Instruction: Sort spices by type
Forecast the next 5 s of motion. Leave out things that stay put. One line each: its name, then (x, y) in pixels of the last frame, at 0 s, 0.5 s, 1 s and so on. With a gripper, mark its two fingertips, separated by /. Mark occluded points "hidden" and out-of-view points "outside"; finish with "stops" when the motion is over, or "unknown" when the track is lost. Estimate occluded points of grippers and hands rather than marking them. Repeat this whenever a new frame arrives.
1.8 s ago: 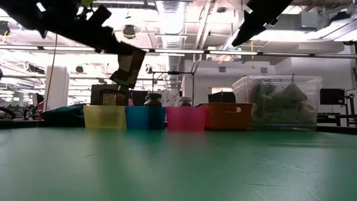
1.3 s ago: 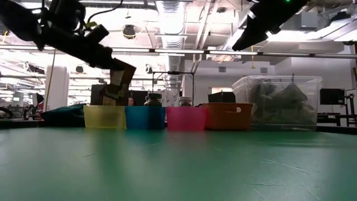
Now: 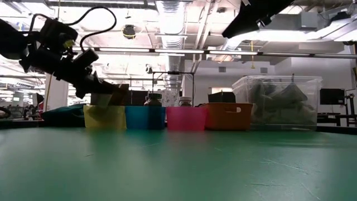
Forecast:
robot's left gripper: (113, 91)/(113, 91) (111, 92)/(111, 93) (110, 91)/(112, 93) (113, 70)/(115, 71) (120, 59)/(120, 58) (128, 45)/(130, 42) (132, 38)/(135, 35) (131, 42)/(133, 40) (131, 44)/(132, 43) (131, 46)/(132, 45) (129, 52)/(129, 52)
robot's right gripper: (223, 36)/(228, 37) (223, 35)/(227, 36) (223, 35)/(227, 36) (223, 35)/(227, 36) (259, 36)/(254, 48) (319, 16)/(304, 35) outside/(356, 58) outside outside outside/(356, 85) outside/(355, 98)

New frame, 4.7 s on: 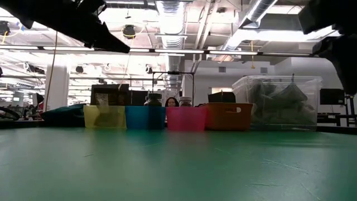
seasoning jar with white lid: hidden hidden hidden hidden (355, 107) (356, 110) (323, 101) (240, 74) (203, 71) (196, 84) (190, 98)
robot's left gripper: (129, 50)/(130, 49) (129, 52)/(129, 52) (129, 52)/(129, 51) (128, 54)/(128, 53) (127, 55)/(127, 55) (127, 55)/(127, 55) (130, 49)/(130, 49) (134, 20)/(137, 20) (133, 30)/(136, 29) stops
robot's right gripper: outside/(351, 94) outside outside/(336, 100) outside/(322, 83) outside/(344, 74) outside/(347, 95) outside/(345, 109) (230, 75)/(224, 74) (190, 82)/(189, 80) (185, 97)/(184, 95) (188, 102)/(187, 99)

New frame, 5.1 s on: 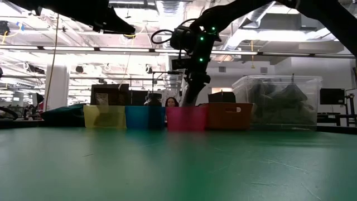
seasoning jar with white lid: (189, 100) (187, 107) (186, 111) stops
robot's left gripper: (132, 32)/(135, 30) (132, 31)/(135, 30) (132, 32)/(135, 31) (132, 32)/(135, 31) (129, 37)/(131, 36) (121, 32)/(121, 26) (101, 55)/(98, 47) (94, 55)/(87, 47) (92, 57)/(83, 51) (93, 60)/(84, 54) (93, 61)/(84, 55)
robot's right gripper: (188, 102)/(187, 99) (187, 107)/(185, 104) (185, 103)/(184, 100) (181, 95)/(180, 92) (183, 64)/(183, 66) (208, 53)/(210, 55) (248, 46)/(248, 51) (261, 58)/(259, 65) (267, 61)/(263, 69) (269, 73)/(266, 82) (271, 82)/(269, 90)

